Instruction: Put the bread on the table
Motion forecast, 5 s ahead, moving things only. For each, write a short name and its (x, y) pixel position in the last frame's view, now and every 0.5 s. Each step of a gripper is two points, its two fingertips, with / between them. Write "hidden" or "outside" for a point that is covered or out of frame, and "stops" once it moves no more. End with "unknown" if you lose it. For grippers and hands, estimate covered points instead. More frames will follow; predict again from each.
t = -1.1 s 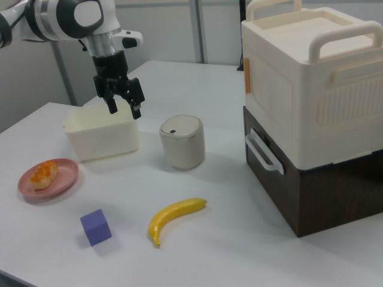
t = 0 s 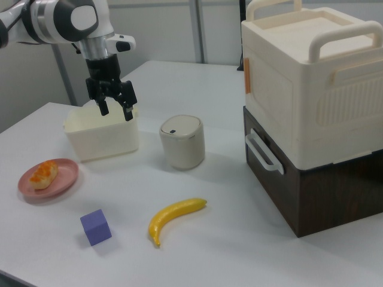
bread with orange topping: (44, 175) (44, 175) (44, 175) (44, 175) (44, 175) (44, 174) (44, 174) (60, 172) (109, 169) (129, 172) (132, 178)
gripper: (128, 119)/(106, 115) (126, 122)/(104, 117) (123, 124)/(108, 121) (103, 122)/(80, 119) (76, 143)/(53, 141) (46, 162)/(25, 160) (54, 169)/(35, 169) (52, 162)/(45, 162) (103, 154)/(97, 153) (139, 174)/(128, 172) (141, 146)/(118, 144)

